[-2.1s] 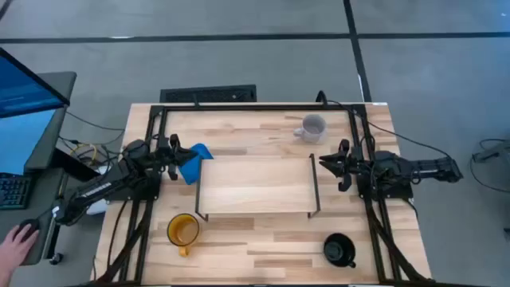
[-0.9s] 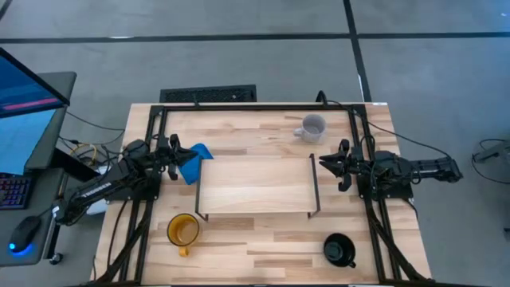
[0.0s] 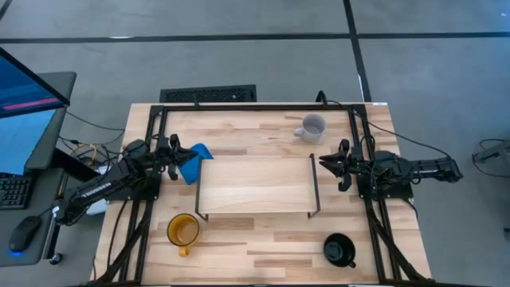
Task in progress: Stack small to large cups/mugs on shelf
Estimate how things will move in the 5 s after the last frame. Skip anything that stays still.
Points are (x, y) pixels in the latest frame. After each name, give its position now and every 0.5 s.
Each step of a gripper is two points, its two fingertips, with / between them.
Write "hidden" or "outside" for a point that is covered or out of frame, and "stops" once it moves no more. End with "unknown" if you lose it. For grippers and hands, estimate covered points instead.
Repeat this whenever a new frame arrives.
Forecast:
robot's left gripper: (198, 152)/(198, 152) (198, 152)/(198, 152) (198, 151)/(198, 151) (198, 148)/(198, 148) (197, 146)/(197, 146) (193, 141)/(193, 141) (192, 139)/(192, 139) (192, 139)/(193, 142) (184, 133)/(186, 139) (166, 131)/(169, 136) (175, 135)/(175, 142)

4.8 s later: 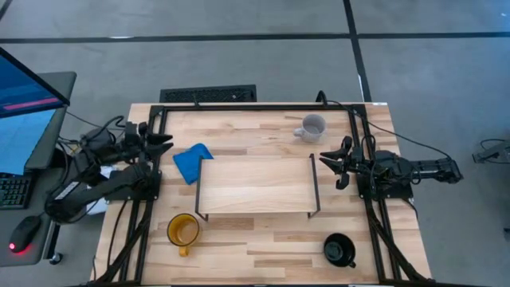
robot's left gripper: (172, 134)/(173, 141) (180, 140)/(178, 148) (194, 151)/(192, 160) (197, 170)/(196, 179) (196, 201)/(194, 210) (191, 237)/(191, 243) (181, 259)/(184, 263) (177, 262)/(184, 264) (178, 263)/(186, 266) (187, 265)/(194, 270) (181, 259)/(189, 263)

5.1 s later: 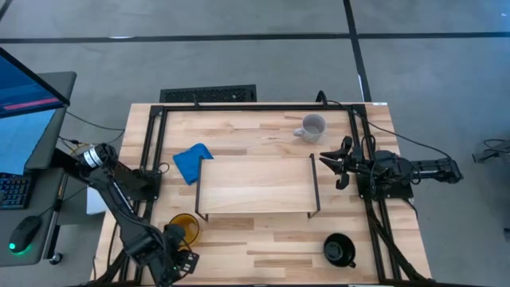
robot's left gripper: (178, 259)/(187, 263) (182, 257)/(191, 260) (178, 258)/(187, 260) (180, 250)/(190, 252) (181, 251)/(191, 252) (184, 247)/(189, 248) (181, 247)/(186, 247) (169, 244)/(174, 245) (166, 244)/(171, 245) (180, 241)/(185, 243) (179, 250)/(184, 252)

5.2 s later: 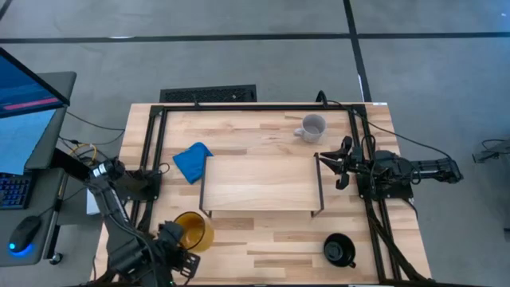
yellow mug: (194, 234) (213, 215) (221, 199) (225, 185) (228, 176) (228, 177) (227, 179) (228, 179) stops
robot's left gripper: (181, 252)/(185, 254) (203, 233)/(207, 236) (219, 205)/(223, 207) (220, 197)/(225, 199) (221, 194)/(225, 195) (220, 196)/(225, 197) (220, 198)/(224, 199) stops

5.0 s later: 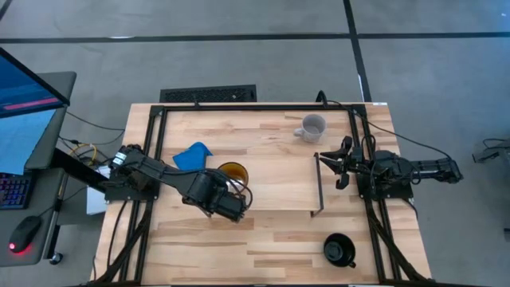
robot's left gripper: (216, 199)/(226, 201) (222, 202)/(232, 203) (226, 199)/(237, 200) (231, 201)/(241, 202) (233, 200)/(243, 200) (230, 198)/(240, 199) (230, 200)/(240, 201) (225, 200)/(236, 201) (228, 192)/(238, 195) (224, 161)/(233, 169) (202, 158)/(207, 171)
robot's right gripper: (320, 158)/(320, 154) (320, 158)/(320, 154) (320, 158)/(320, 154) (320, 158)/(320, 154) (320, 158)/(320, 154) (320, 158)/(320, 154) (320, 158)/(320, 154) (320, 158)/(320, 154) (320, 158)/(320, 154) (320, 158)/(320, 154) (327, 150)/(327, 145)

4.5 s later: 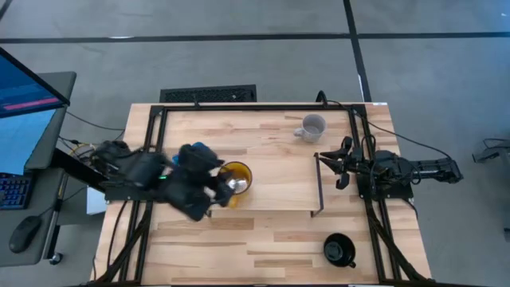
robot's left gripper: (224, 161)/(233, 169) (202, 158)/(207, 171) (186, 167)/(187, 179) (181, 168)/(179, 177) (182, 169)/(180, 178) (181, 160)/(182, 168) (182, 168)/(181, 177) (187, 173)/(185, 183) (197, 166)/(196, 175) (198, 154)/(198, 162) (198, 148)/(198, 156)
robot's right gripper: (320, 158)/(320, 154) (327, 150)/(327, 145) stops

